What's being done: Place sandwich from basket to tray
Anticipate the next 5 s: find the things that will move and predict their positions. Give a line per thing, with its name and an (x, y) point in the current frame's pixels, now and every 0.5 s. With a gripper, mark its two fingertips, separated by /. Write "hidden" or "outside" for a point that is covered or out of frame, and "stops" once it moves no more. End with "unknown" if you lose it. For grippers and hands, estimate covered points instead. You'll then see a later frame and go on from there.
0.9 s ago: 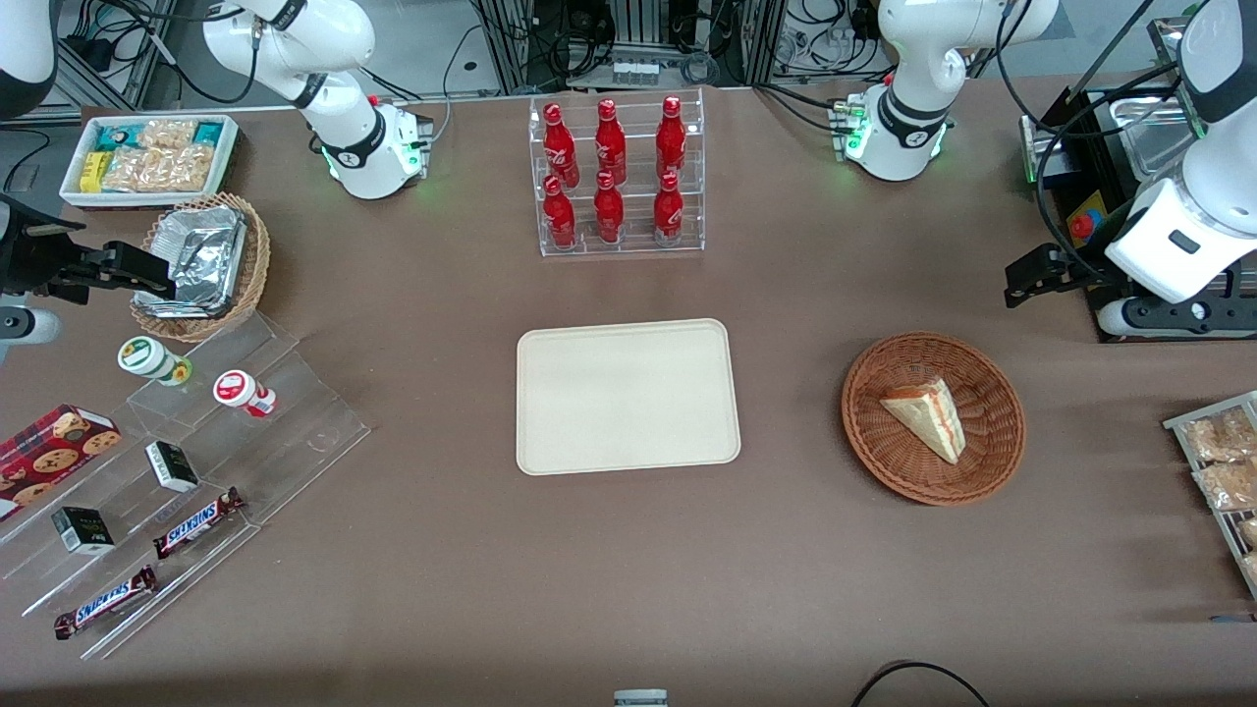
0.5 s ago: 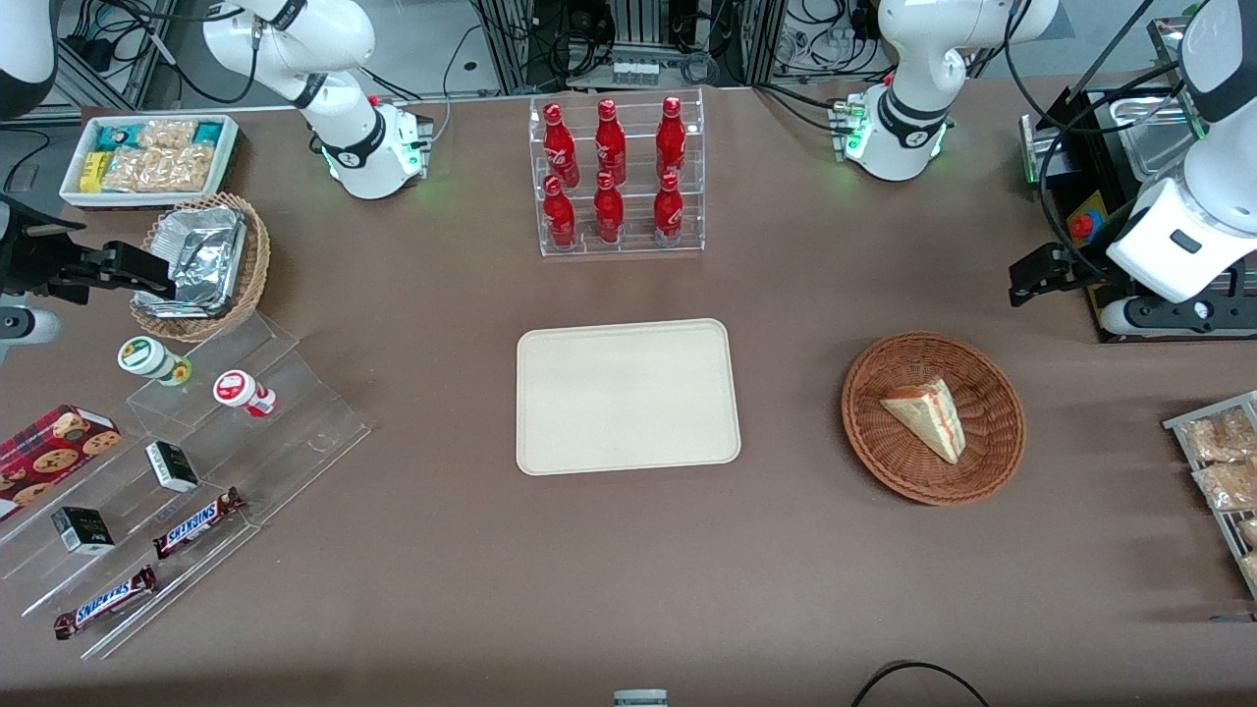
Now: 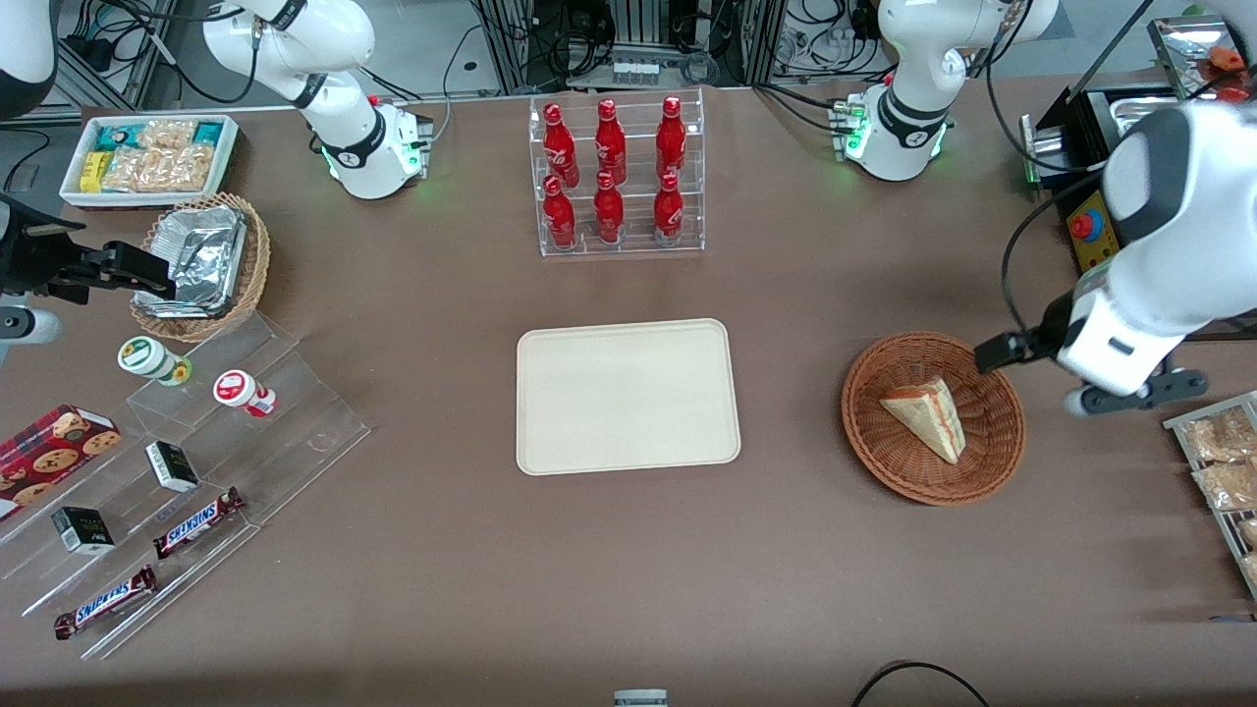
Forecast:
triangular sandwich: (929, 416) (929, 416) (929, 416) (929, 416) (930, 416) (920, 410) (808, 395) (682, 397) (630, 386) stops
gripper: (980, 369)/(1045, 355) (942, 403)/(990, 375) (923, 399)/(965, 369) (911, 406)/(950, 376) (913, 408)/(932, 394) (925, 391)/(934, 385) (804, 362)/(814, 360) (670, 357)/(679, 356) (625, 348)/(633, 349) (627, 351)/(635, 351) (614, 356)/(645, 355)

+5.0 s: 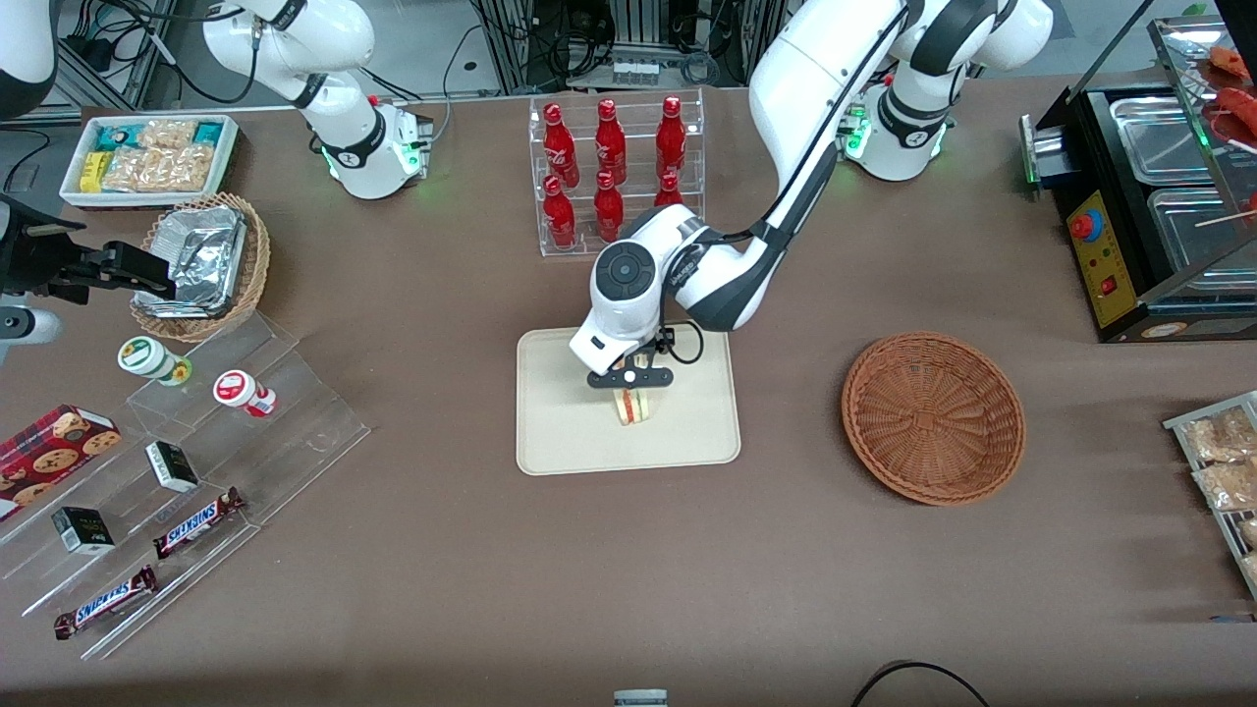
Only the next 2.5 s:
gripper: (613, 357)/(646, 355) (627, 357)/(685, 348) (754, 352)/(820, 337) (910, 306)/(983, 297) (1015, 295)/(1091, 294) (1029, 298)/(1107, 300)

